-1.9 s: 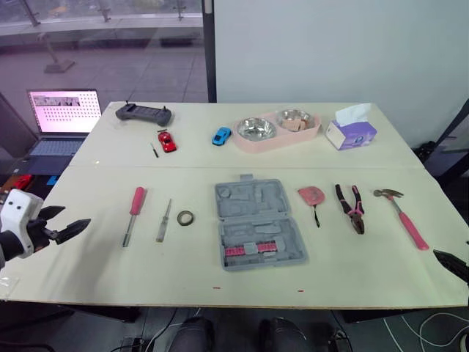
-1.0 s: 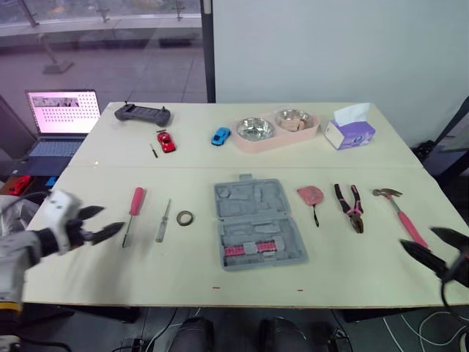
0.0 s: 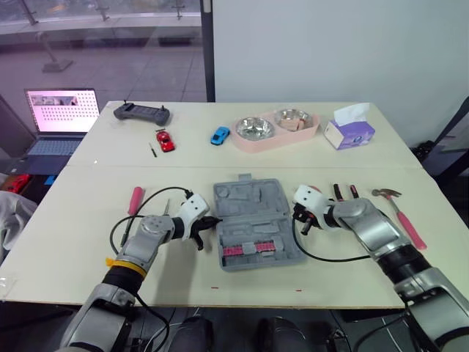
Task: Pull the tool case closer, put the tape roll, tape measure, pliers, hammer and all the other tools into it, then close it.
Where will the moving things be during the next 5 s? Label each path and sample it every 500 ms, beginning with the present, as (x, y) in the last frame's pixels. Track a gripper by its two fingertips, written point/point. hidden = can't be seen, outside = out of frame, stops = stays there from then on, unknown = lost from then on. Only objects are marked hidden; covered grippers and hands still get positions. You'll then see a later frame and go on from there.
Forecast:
grey plastic tool case: (259, 224) (255, 222) (254, 250) (257, 276) stops
left gripper: (221, 219)/(222, 221) (222, 216)/(223, 217) (218, 241)/(218, 242) (218, 263)/(219, 266) (218, 269)/(218, 271) (210, 265)/(210, 267) (173, 257)/(173, 259) (135, 248)/(136, 250) (78, 248)/(94, 255) (68, 238)/(93, 250) (141, 216)/(152, 237)
right gripper: (293, 216)/(295, 213) (286, 216)/(287, 213) (287, 244)/(288, 242) (295, 271)/(297, 269) (295, 274)/(296, 271) (300, 266)/(302, 264) (328, 257)/(330, 255) (356, 249)/(358, 247) (393, 258)/(410, 249) (392, 256)/(418, 238) (325, 245)/(341, 218)

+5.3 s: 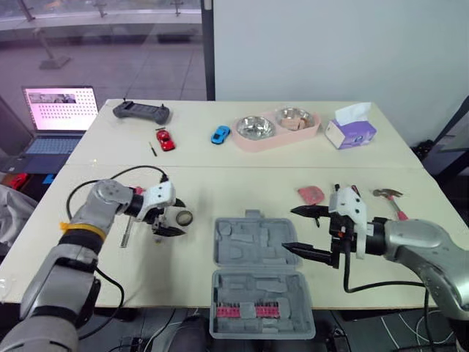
black tape roll: (185, 218) (186, 217) (187, 217) (199, 218) (220, 223) (221, 227) stops
left gripper: (186, 206)/(186, 233) (188, 210)/(188, 229) (191, 214)/(189, 225) (203, 218)/(201, 224) (224, 222)/(221, 229) (224, 227)/(221, 235) (226, 227)/(221, 237) (229, 223)/(219, 242) (227, 218)/(222, 234) (226, 215)/(226, 230) (227, 216)/(229, 231)
right gripper: (281, 244)/(290, 210) (278, 241)/(288, 208) (275, 239)/(285, 207) (272, 238)/(283, 207) (270, 240)/(281, 209) (270, 242)/(283, 210) stops

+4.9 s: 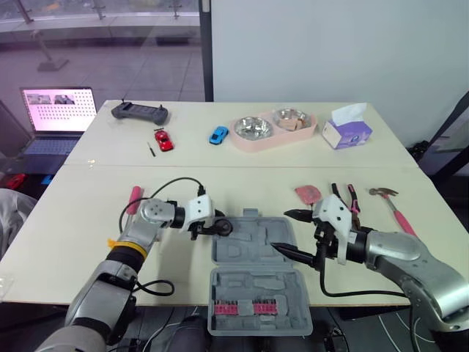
grey plastic tool case: (259, 276) (259, 276) (259, 276) (259, 276) (258, 276) (256, 276) (254, 276) (252, 276) stops
black tape roll: (224, 227) (224, 227) (224, 227) (224, 227) (223, 227) (220, 228) (218, 229) (216, 229) stops
pink tape measure: (309, 194) (309, 194) (309, 194) (309, 194) (308, 194) (305, 193) (303, 193) (300, 192) (297, 191) (298, 197) (302, 211)
black and pink pliers: (347, 208) (347, 208) (347, 208) (347, 208) (347, 207) (344, 206) (342, 205) (340, 204) (336, 202) stops
left gripper: (226, 216)/(229, 231) (222, 213)/(223, 227) (204, 201)/(207, 215) (130, 219)/(142, 231) (53, 246)/(77, 260) (121, 240)/(138, 263) (178, 234)/(188, 267) (187, 234)/(193, 273) (188, 230)/(196, 268) (188, 225)/(199, 261) (194, 226)/(204, 262)
right gripper: (270, 244)/(284, 213) (273, 245)/(287, 214) (282, 244)/(298, 215) (346, 259)/(369, 238) (416, 277)/(449, 265) (365, 259)/(399, 250) (321, 239)/(355, 233) (304, 217)/(337, 213) (297, 206)/(318, 204) (302, 212)/(307, 211) (306, 227)/(309, 226)

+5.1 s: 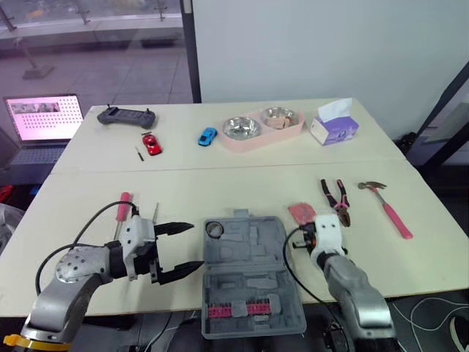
pink tape measure: (303, 213) (310, 255) (312, 271) (310, 270) (309, 270) (306, 268) (307, 269) (295, 242) (282, 217) (276, 226) (272, 231)
black and pink pliers: (336, 202) (343, 206) (347, 208) (345, 207) (344, 206) (340, 204) (339, 204) (339, 204) (339, 204) hidden hidden
left gripper: (195, 226)/(204, 262) (201, 227)/(210, 263) (203, 227)/(211, 263) (202, 229)/(209, 265) (200, 231)/(207, 267) (198, 236)/(205, 274) (201, 233)/(211, 270) (199, 221)/(211, 255) (197, 211)/(209, 242) (199, 214)/(209, 247) (198, 219)/(208, 252)
right gripper: (306, 230)/(310, 229) (312, 275)/(316, 275) (309, 291)/(323, 290) (312, 288)/(340, 275) (321, 294)/(319, 259) (317, 289)/(302, 253) (313, 285)/(298, 256) (297, 257)/(292, 231) (281, 231)/(284, 207) (277, 237)/(278, 216) (273, 242)/(274, 221)

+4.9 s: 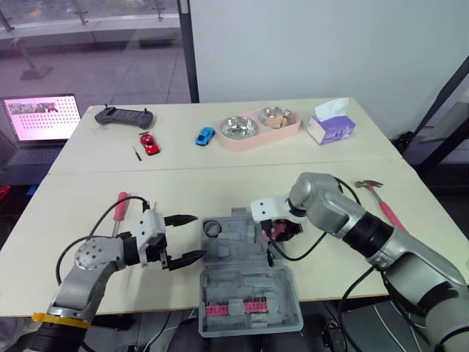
left gripper: (198, 218)/(208, 251) (197, 220)/(208, 253) (198, 220)/(208, 253) (198, 219)/(209, 251) (198, 216)/(211, 247) (182, 210)/(196, 239) (153, 198)/(171, 223) (35, 250)/(64, 262) (40, 249)/(67, 261) (145, 232)/(161, 257) (189, 226)/(201, 260)
right gripper: (275, 241)/(276, 220) (268, 242)/(269, 220) (268, 238)/(270, 217) (269, 231)/(272, 217) (267, 226)/(270, 218) (277, 218)/(281, 210) (293, 203)/(297, 195) (416, 278)/(446, 263) (413, 275)/(444, 260) (354, 248)/(385, 239) (333, 220)/(365, 216)

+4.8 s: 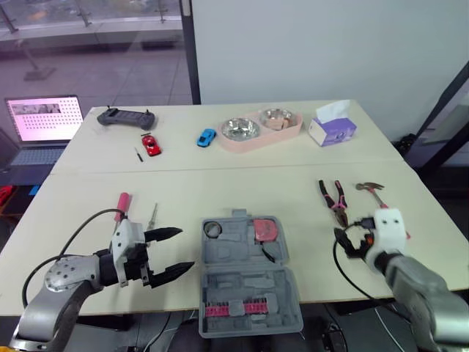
black and pink pliers: (336, 204) (336, 204) (333, 201) (304, 209) (268, 219) (246, 232) (234, 245) (230, 247) (231, 242) (230, 243) (228, 245)
left gripper: (183, 230)/(195, 262) (199, 220)/(210, 257) (199, 220)/(210, 257) (188, 224)/(200, 261) (176, 230)/(186, 265) (170, 236)/(180, 271) (168, 242)/(179, 278) (168, 244)/(179, 280) (168, 242)/(179, 277) stops
right gripper: (335, 228)/(369, 222) (331, 209)/(359, 206) (333, 210)/(345, 208) (311, 217)/(317, 212) (283, 227)/(285, 217) (264, 237)/(265, 226) (251, 247)/(252, 236) (248, 248)/(248, 237) (249, 245)/(249, 234) (247, 245)/(247, 234) (244, 247)/(244, 235)

